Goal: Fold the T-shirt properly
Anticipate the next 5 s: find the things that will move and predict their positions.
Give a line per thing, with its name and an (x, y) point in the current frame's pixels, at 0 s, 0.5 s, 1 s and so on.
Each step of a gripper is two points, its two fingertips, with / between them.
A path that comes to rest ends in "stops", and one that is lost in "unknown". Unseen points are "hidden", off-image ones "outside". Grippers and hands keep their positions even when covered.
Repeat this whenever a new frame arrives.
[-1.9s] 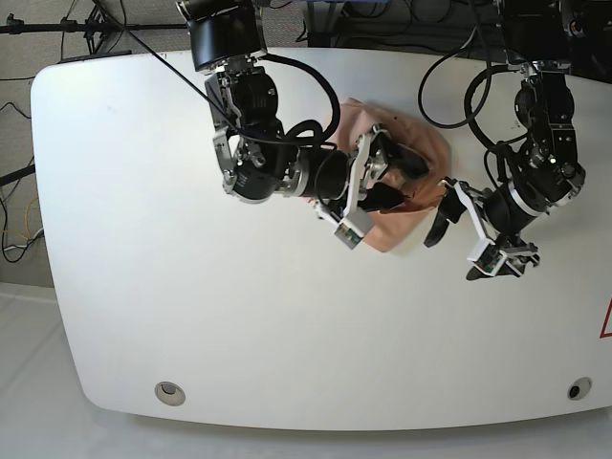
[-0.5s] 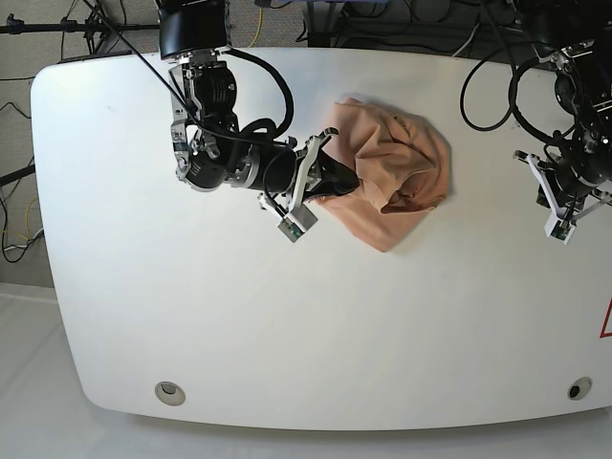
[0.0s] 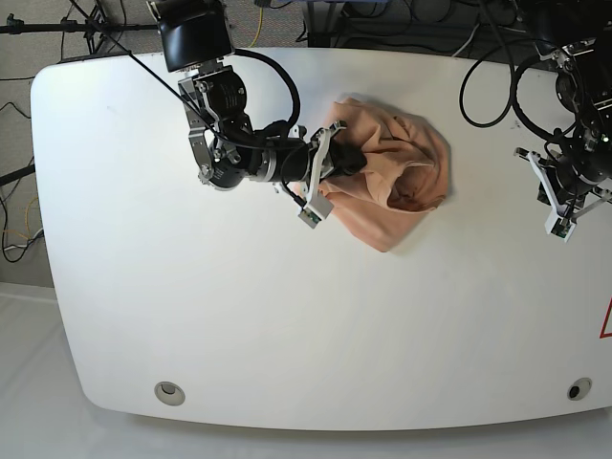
robot's left gripper: (541, 202)/(541, 202) (540, 202)/(540, 202) (539, 202)/(539, 202) (534, 201)/(534, 201) (525, 208)/(525, 208) (523, 207)/(523, 207) stops
robot's right gripper: (361, 166)/(360, 166) (389, 175)/(389, 175) (440, 158)/(440, 158) (455, 178)/(454, 178) (410, 214)/(406, 217) (429, 203)/(400, 232) (427, 202)/(400, 226) (427, 207)/(400, 231) (424, 194)/(397, 216) (417, 198)/(402, 209) (409, 204)/(407, 206)

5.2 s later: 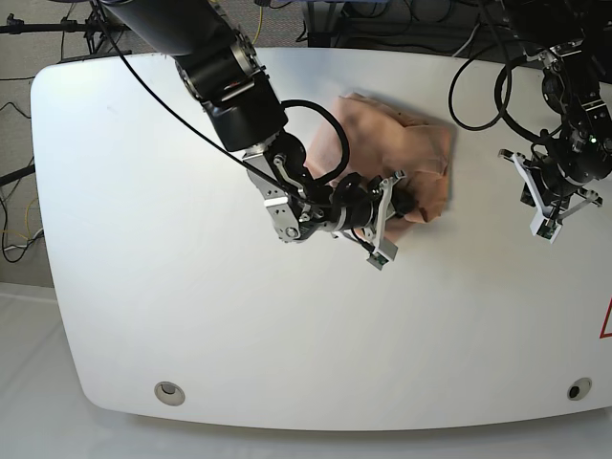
peach T-shirt: (382, 167) (382, 175) (382, 183) (378, 192) (369, 202) (364, 201) stops
robot's left gripper: (524, 203)/(524, 203) (524, 203)/(524, 203) (524, 203)/(524, 203) (524, 203)/(524, 203) (524, 203)/(524, 203) (524, 203)/(523, 203) (523, 203)/(523, 203) (524, 203)/(523, 203) (506, 230)/(506, 230) (462, 214)/(462, 214) (395, 174)/(395, 174)
robot's right gripper: (410, 207)/(407, 208) (418, 222)/(416, 224) (418, 228)/(416, 230) (407, 251)/(404, 252) (375, 260)/(372, 262) (372, 256)/(369, 258) (387, 240)/(351, 257) (390, 261)/(357, 279) (377, 253)/(355, 268) (335, 260)/(334, 260) (301, 272)/(300, 272)

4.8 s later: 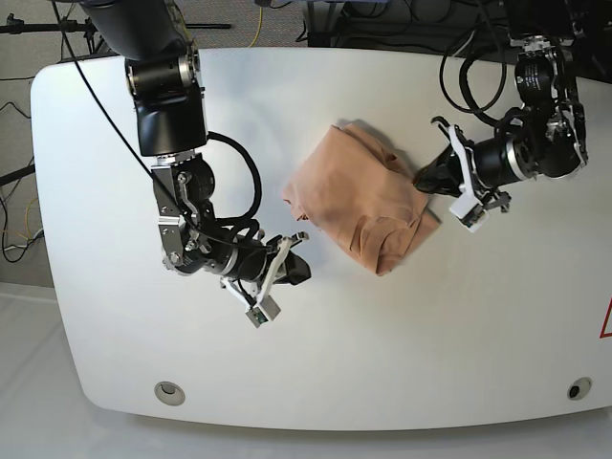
peach T-shirt: (363, 198) (363, 198) (363, 199) (363, 207) (359, 219) (360, 219) (360, 219) (360, 219) (360, 219) (360, 221) (361, 235)
robot's left gripper: (420, 189)/(420, 189) (371, 150)/(371, 150) (381, 149)/(381, 149) (385, 169)/(385, 169) (405, 198)/(405, 198) (419, 209)/(419, 209) (457, 224)/(457, 224) (511, 259)/(511, 259) (527, 225)/(527, 225) (524, 203)/(524, 203) (525, 203)/(524, 203)
robot's right gripper: (310, 276)/(310, 276) (296, 252)/(296, 252) (294, 234)/(294, 235) (299, 221)/(298, 221) (304, 199)/(304, 200) (300, 198)/(300, 198) (276, 222)/(276, 222) (303, 243)/(302, 243) (349, 192)/(348, 192) (374, 155)/(373, 155) (368, 178)/(368, 179)

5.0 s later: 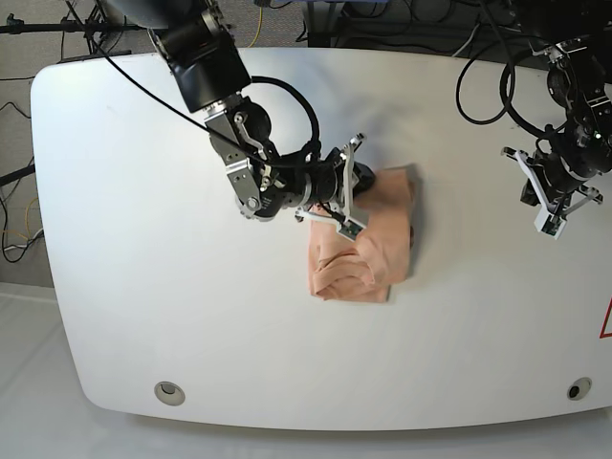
peach T-shirt: (361, 235) (361, 260) (358, 272) (353, 281) stops
robot's left gripper: (525, 203)/(524, 203) (524, 203)/(524, 203) (525, 203)/(524, 203) (525, 203)/(524, 203) (524, 203)/(524, 203) (557, 218)/(557, 217) (601, 212)/(601, 212) outside outside outside outside
robot's right gripper: (368, 178)/(368, 179) (385, 204)/(385, 205) (385, 226)/(385, 226) (362, 232)/(362, 232) (356, 233)/(355, 233) (346, 248)/(346, 248) (251, 243)/(251, 243) (164, 172)/(163, 172) (120, 97)/(120, 98) (87, 41)/(87, 41) outside

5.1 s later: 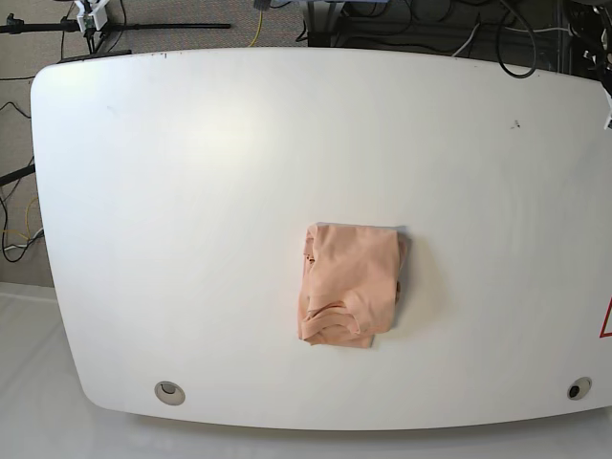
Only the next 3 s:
robot's left gripper: outside (587, 52)/(586, 52) (589, 45)/(589, 45) (578, 20)/(578, 20) outside outside outside

